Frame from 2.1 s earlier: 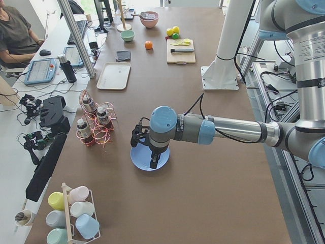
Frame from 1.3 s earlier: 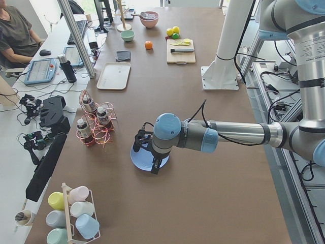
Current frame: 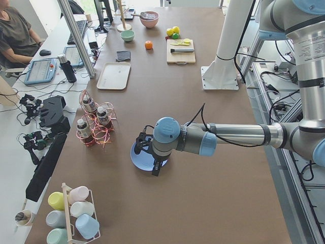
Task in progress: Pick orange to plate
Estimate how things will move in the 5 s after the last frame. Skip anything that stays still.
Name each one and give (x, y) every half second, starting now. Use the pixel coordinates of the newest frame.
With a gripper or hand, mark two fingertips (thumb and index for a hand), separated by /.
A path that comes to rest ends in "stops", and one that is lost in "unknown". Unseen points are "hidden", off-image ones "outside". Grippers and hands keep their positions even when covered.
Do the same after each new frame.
person's hand: outside outside outside outside outside outside outside (35, 42)/(37, 45) (37, 44)/(40, 46) (42, 46)/(46, 48) (47, 49)/(51, 51)
robot's left gripper: (156, 171)/(161, 154) (156, 171)/(161, 153) (156, 170)/(162, 153) (155, 169)/(161, 151) (156, 168)/(161, 151) (156, 168)/(161, 151) (155, 174)/(159, 156) (145, 181)/(149, 164) (144, 180)/(148, 165) (146, 179)/(150, 166) (147, 169)/(147, 168)

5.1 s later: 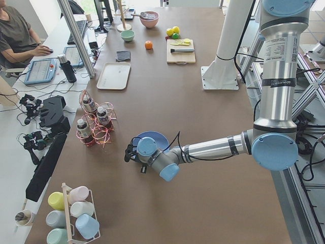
blue plate: (150, 148) (149, 118) (147, 88) (153, 77) (162, 75) (168, 73) (170, 74) stops
orange: (149, 45) (149, 45) (149, 45) (149, 45) (149, 45) (149, 45) (149, 45) (154, 50) (161, 56) (165, 59) hidden
person's hand: (49, 49)/(53, 51) (48, 49)/(52, 51) (48, 49)/(52, 51) (53, 41)/(57, 42) (61, 29)/(65, 30) (62, 29)/(65, 30) (52, 45)/(55, 47) (49, 49)/(52, 51) (49, 49)/(53, 51) (46, 47)/(50, 49) (40, 43)/(43, 45)
robot's left gripper: (145, 165)/(146, 164) (140, 132)/(140, 132) (149, 96)/(149, 96) (163, 83)/(163, 83) (170, 83)/(170, 83) (173, 83)/(173, 82) (174, 83)/(174, 82) (174, 86)/(170, 77) (169, 92)/(168, 82) (162, 103)/(163, 93) (162, 105)/(162, 95)
robot's right gripper: (167, 5)/(164, 2) (160, 13)/(158, 10) (154, 27)/(154, 23) (151, 36)/(151, 32) (149, 41)/(148, 36) (148, 45)/(147, 40) (148, 47)/(148, 42) (148, 47)/(148, 43) (154, 52)/(155, 49) (170, 67)/(171, 63) (173, 73)/(174, 69)

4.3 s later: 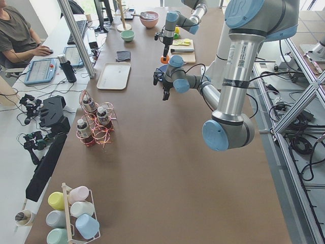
orange: (165, 59) hidden hidden hidden hidden (174, 72) stops
person's hand: (49, 49)/(53, 51) (43, 45)/(46, 47) (39, 42)/(42, 44) outside outside outside outside outside outside outside outside
robot's left gripper: (164, 100)/(164, 90) (162, 105)/(162, 95) (162, 105)/(162, 94) (162, 104)/(163, 93) (157, 107)/(157, 96) (144, 125)/(147, 112) (136, 147)/(142, 131) (139, 152)/(146, 136) stops
robot's right gripper: (163, 60)/(164, 57) (173, 72)/(173, 68) (172, 74)/(173, 70) (172, 74)/(173, 68) (162, 57)/(164, 52) (156, 25)/(156, 21) (162, 6)/(160, 2) (165, 1)/outside stops

